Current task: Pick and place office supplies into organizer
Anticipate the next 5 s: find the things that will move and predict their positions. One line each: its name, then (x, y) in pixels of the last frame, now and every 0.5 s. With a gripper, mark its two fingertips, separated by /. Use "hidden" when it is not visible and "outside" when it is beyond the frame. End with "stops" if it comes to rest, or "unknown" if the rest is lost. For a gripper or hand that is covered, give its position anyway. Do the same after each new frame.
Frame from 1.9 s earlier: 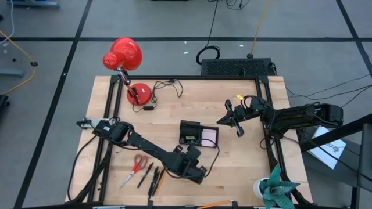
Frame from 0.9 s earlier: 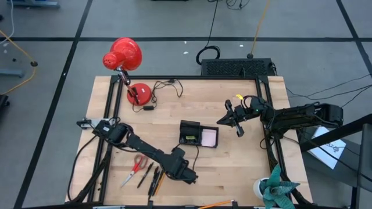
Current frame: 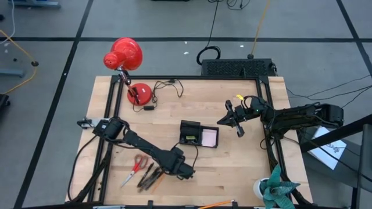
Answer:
orange pencil: (160, 181) (164, 175) hidden hidden hidden hidden hidden hidden (196, 124) stops
robot's left gripper: (169, 166)/(170, 167) (176, 160)/(176, 160) (189, 151)/(190, 151) (211, 136)/(211, 136) (211, 121)/(211, 122) (201, 122)/(201, 122) (200, 125)/(200, 126) (201, 123)/(201, 125) (201, 120)/(202, 127) (204, 171)/(204, 172) (217, 205)/(217, 206)
robot's right gripper: (217, 122)/(217, 122) (217, 122)/(217, 122) (217, 122)/(217, 122) (217, 123)/(217, 123) (217, 123)/(217, 123) (217, 123)/(217, 123) (217, 123)/(217, 123) (217, 123)/(216, 123) (217, 123)/(217, 123) (217, 125)/(217, 125) (229, 130)/(229, 130)

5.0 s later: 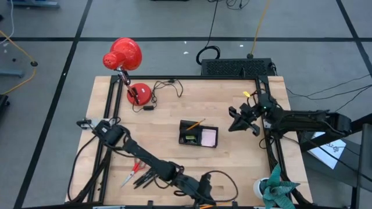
green plant in white pot: (273, 189) (273, 189) (273, 189) (273, 189) (273, 189) (273, 192) (273, 196) (272, 196) stops
robot's left gripper: (217, 205)/(217, 206) outside outside (222, 197)/(222, 197) (216, 183)/(216, 183) (215, 171)/(215, 171) (214, 170)/(214, 170) (213, 173)/(213, 173) (213, 173)/(213, 173) (204, 163)/(204, 163) (192, 164)/(192, 164)
robot's right gripper: (229, 130)/(229, 130) (234, 125)/(234, 125) (233, 127)/(233, 127) (244, 144)/(244, 144) (239, 164)/(239, 164) (237, 190)/(237, 190) (234, 202)/(234, 202) (232, 194)/(232, 194) (222, 181)/(222, 181) (223, 199)/(223, 199) outside

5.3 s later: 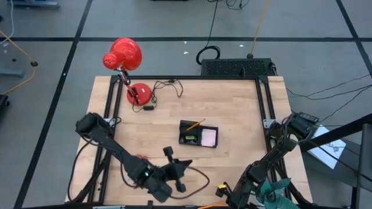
orange pencil: (215, 204) (215, 204) (213, 203) (209, 201) (206, 199) (203, 194) (203, 191) stops
robot's left gripper: (193, 160)/(193, 160) (193, 157)/(193, 157) (193, 158)/(193, 159) (193, 160)/(193, 160) (192, 161)/(192, 161) (192, 163)/(192, 163) (191, 168)/(191, 168) (200, 177)/(200, 177) (189, 164)/(189, 164) stops
robot's right gripper: outside outside (222, 198)/(222, 198) (218, 186)/(218, 186) (209, 179)/(209, 179) (204, 176)/(204, 176) (219, 193)/(219, 193) (217, 197)/(217, 197) (214, 197)/(214, 197) (210, 198)/(210, 198) (206, 197)/(206, 197)

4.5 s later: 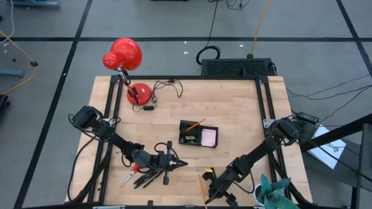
orange pencil: (202, 190) (202, 190) (202, 190) (199, 192) (194, 186) (191, 185) stops
robot's left gripper: (188, 165)/(188, 165) (188, 165)/(188, 165) (188, 165)/(188, 165) (188, 165)/(188, 165) (188, 165)/(188, 165) (188, 165)/(188, 165) (190, 163)/(190, 163) (191, 171)/(191, 171) (195, 180)/(195, 180) (192, 181)/(192, 181) (191, 172)/(191, 172)
robot's right gripper: (210, 198)/(210, 198) (206, 197)/(206, 197) (209, 199)/(209, 199) (203, 200)/(203, 200) (194, 186)/(194, 186) (191, 180)/(191, 180) (204, 183)/(204, 183) (229, 169)/(229, 169) (238, 155)/(238, 155) (237, 149)/(237, 149) (236, 147)/(236, 147)

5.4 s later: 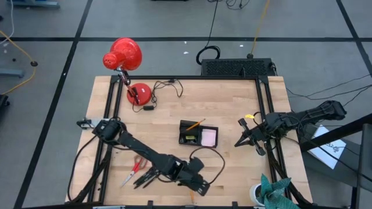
orange pencil: (190, 185) (190, 185) (190, 185) (190, 185) (184, 184) (178, 183) (173, 182) (177, 177) (179, 173) (178, 175) (178, 176)
robot's left gripper: (204, 181)/(204, 181) (190, 179)/(195, 181) (186, 170)/(193, 172) (187, 174)/(192, 175) (181, 172)/(184, 173) (176, 172)/(177, 173) (177, 171)/(178, 172) (179, 173)/(179, 173) (185, 162)/(185, 162) (184, 166)/(184, 166) (184, 165)/(187, 168)

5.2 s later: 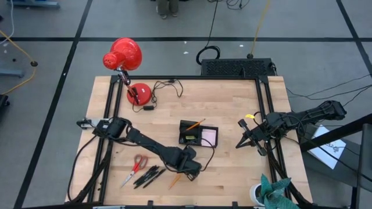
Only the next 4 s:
robot's left gripper: (185, 162)/(189, 167) (189, 161)/(192, 165) (196, 165)/(199, 168) (187, 170)/(189, 175) (180, 171)/(182, 176) (179, 171)/(181, 174) (183, 172)/(183, 172) (195, 168)/(195, 168) (199, 161)/(199, 161)

